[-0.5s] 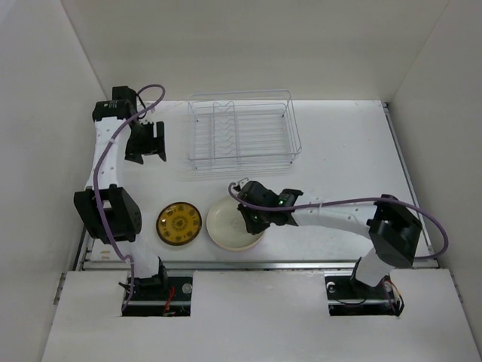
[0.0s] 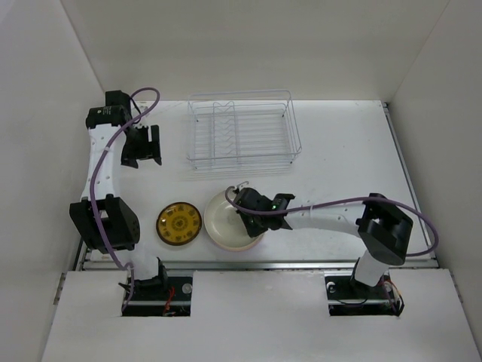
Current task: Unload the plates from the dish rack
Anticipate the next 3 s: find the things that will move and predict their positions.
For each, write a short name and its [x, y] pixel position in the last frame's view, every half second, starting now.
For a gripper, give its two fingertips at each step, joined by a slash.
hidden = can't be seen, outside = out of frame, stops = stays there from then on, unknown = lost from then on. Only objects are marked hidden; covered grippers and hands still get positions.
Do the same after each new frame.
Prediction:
robot's left gripper: [139, 166]/[161, 163] [139, 166]/[161, 163] [140, 168]/[161, 165] [140, 168]/[161, 165] [140, 168]/[161, 165] [138, 168]/[160, 165] [96, 180]/[125, 170]
robot's right gripper: [249, 232]/[250, 231] [235, 216]/[236, 215] [229, 216]/[230, 215] [229, 212]/[231, 211] [231, 216]/[232, 215] [234, 197]/[255, 190] [357, 149]/[388, 163]

